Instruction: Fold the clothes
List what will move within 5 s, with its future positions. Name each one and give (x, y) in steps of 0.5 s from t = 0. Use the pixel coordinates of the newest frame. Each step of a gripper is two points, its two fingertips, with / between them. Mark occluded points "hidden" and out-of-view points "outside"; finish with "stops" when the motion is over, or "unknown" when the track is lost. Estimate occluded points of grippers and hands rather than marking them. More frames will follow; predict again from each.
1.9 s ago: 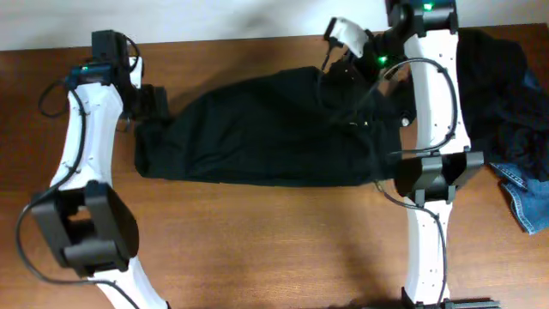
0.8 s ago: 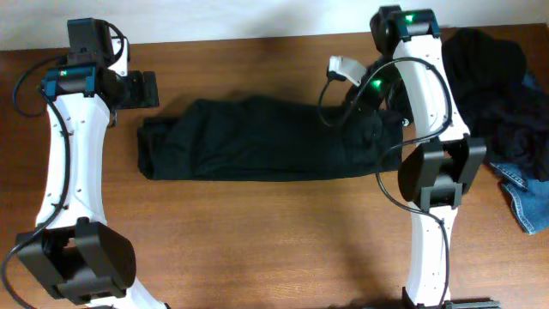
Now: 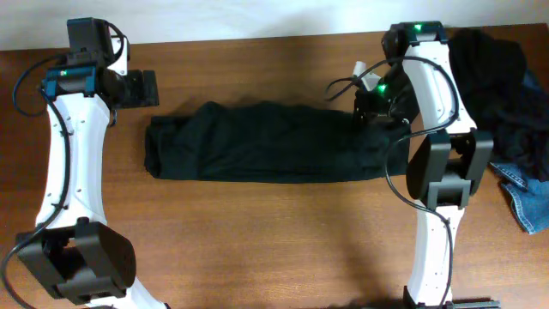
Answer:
black garment: (274, 145) (274, 145) (274, 145) (274, 145) (276, 146) (276, 147) (276, 147) (266, 141) (239, 127) (217, 123) (211, 124)
robot's left gripper: (101, 97)/(149, 93) (100, 95)/(148, 91) (103, 91)/(151, 88) (110, 92)/(156, 89) (110, 89)/(156, 85) (130, 89)/(171, 104) (173, 111)/(196, 138) (177, 124)/(188, 139) (165, 83)/(165, 83) (116, 73)/(116, 73) (78, 104)/(105, 110)
robot's right gripper: (353, 130)/(360, 130) (320, 146)/(324, 129) (316, 113)/(316, 113) (348, 142)/(348, 142) (347, 167)/(347, 167) (330, 132)/(344, 128) (328, 132)/(345, 126) stops

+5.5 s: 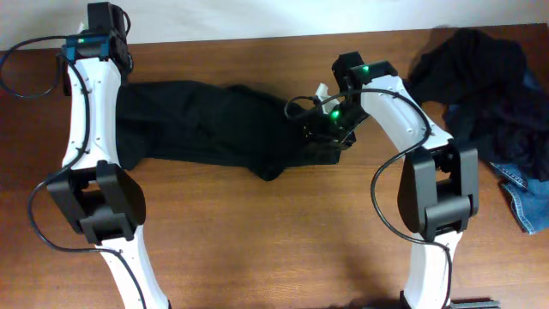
black garment: (214, 124) (214, 124) (214, 124) (214, 124) (218, 122) (226, 118) (233, 114) stops
robot's left gripper: (63, 90)/(91, 91) (67, 89)/(95, 90) (74, 90)/(101, 90) (80, 95)/(107, 96) (82, 96)/(108, 97) (82, 97)/(108, 97) (93, 96)/(118, 98) (137, 116)/(162, 116) (148, 119)/(170, 116) (132, 147)/(152, 140) (120, 154)/(137, 141)
robot's right gripper: (299, 147)/(318, 150) (287, 153)/(305, 156) (295, 140)/(324, 147) (295, 141)/(308, 145) (309, 113)/(309, 113) (318, 91)/(318, 91) (321, 96)/(351, 94) (293, 110)/(319, 98) (306, 115)/(335, 103) (309, 115)/(340, 103) (310, 118)/(340, 106)

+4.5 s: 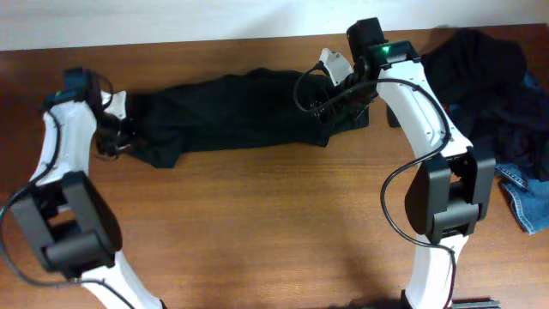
black garment: (237, 112) (237, 112) (237, 112) (237, 110) (223, 108) stops
robot's left gripper: (130, 147)/(150, 140) (121, 153)/(137, 140) (132, 158)/(145, 144) (130, 128)/(130, 128) (96, 95)/(96, 95) (66, 108)/(99, 108) (81, 83)/(116, 85) (153, 80)/(180, 83) (143, 64)/(167, 60) (146, 87)/(170, 82) (160, 99)/(163, 98)
robot's right gripper: (309, 115)/(340, 103) (310, 119)/(341, 107) (311, 120)/(341, 108) (310, 120)/(341, 108) (311, 121)/(341, 109) (310, 121)/(340, 109) (284, 115)/(316, 102) (293, 116)/(325, 105) (294, 120)/(327, 109) stops

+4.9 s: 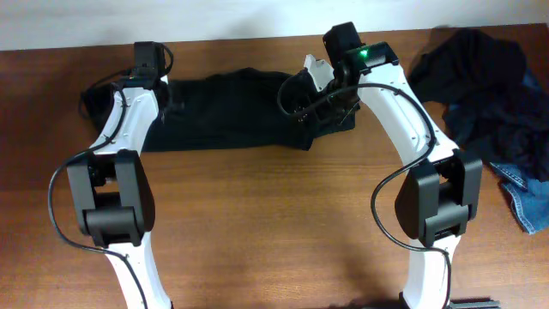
black garment: (220, 111) (223, 111) (226, 111) (226, 111) (227, 110) (231, 108) (233, 108) (233, 109) (232, 110) (225, 115) (221, 118)
robot's left gripper: (157, 100)/(168, 98) (161, 100)/(161, 100) (168, 137)/(169, 137) (152, 120)/(184, 115) (151, 112)/(183, 107) (152, 111)/(183, 106) (153, 112)/(183, 108) (141, 77)/(158, 76) (145, 72)/(145, 72) (151, 110)/(151, 110) (132, 124)/(132, 124)
robot's right gripper: (295, 123)/(328, 111) (295, 122)/(328, 111) (295, 122)/(328, 111) (317, 113)/(353, 117) (300, 122)/(323, 126) (317, 109)/(317, 109) (335, 93)/(347, 89) (336, 78)/(369, 74) (269, 108)/(299, 98) (271, 118)/(301, 109) (273, 122)/(303, 115)

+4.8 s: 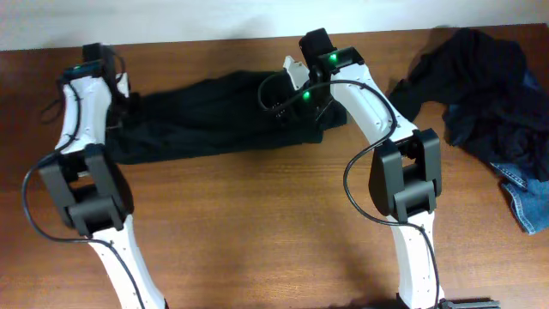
black garment: (221, 118) (221, 118) (221, 118) (221, 118) (221, 118) (220, 118) (211, 121) (234, 116) (240, 114) stops
robot's left gripper: (132, 123)/(132, 123) (145, 122)/(145, 122) (151, 100)/(153, 100) (194, 97)/(209, 97) (194, 101)/(211, 103) (171, 81)/(195, 84) (168, 82)/(193, 85) (166, 88)/(191, 89) (109, 102)/(128, 91) (122, 130)/(135, 117) (107, 123)/(118, 110)
robot's right gripper: (273, 119)/(303, 111) (279, 118)/(309, 114) (288, 110)/(318, 110) (327, 86)/(357, 91) (329, 102)/(357, 107) (313, 102)/(336, 108) (303, 117)/(304, 117) (334, 107)/(350, 115) (326, 109)/(345, 115) (325, 111)/(345, 117) (324, 114)/(346, 120)

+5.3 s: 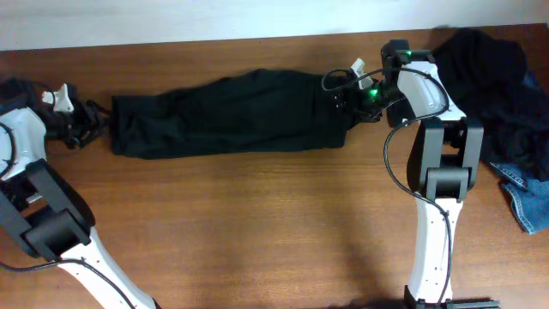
black garment: (240, 114) (241, 113) (249, 108) (271, 102) (278, 103) (278, 103) (278, 103) (280, 103) (282, 104) (271, 102) (259, 99)
robot's left gripper: (102, 129)/(114, 116) (123, 126)/(127, 123) (138, 95)/(139, 94) (221, 80)/(223, 80) (257, 87)/(279, 92) (250, 63)/(289, 72) (214, 70)/(244, 73) (246, 89)/(259, 93) (239, 90)/(266, 101) (216, 73)/(249, 83) (193, 66)/(228, 72)
robot's right gripper: (324, 114)/(346, 120) (324, 115)/(347, 120) (324, 115)/(347, 121) (324, 116)/(347, 122) (325, 117)/(347, 123) (325, 118)/(347, 123) (325, 118)/(348, 124) (325, 119)/(348, 124) (325, 119)/(348, 124) (338, 111)/(339, 111) (296, 93)/(297, 93)

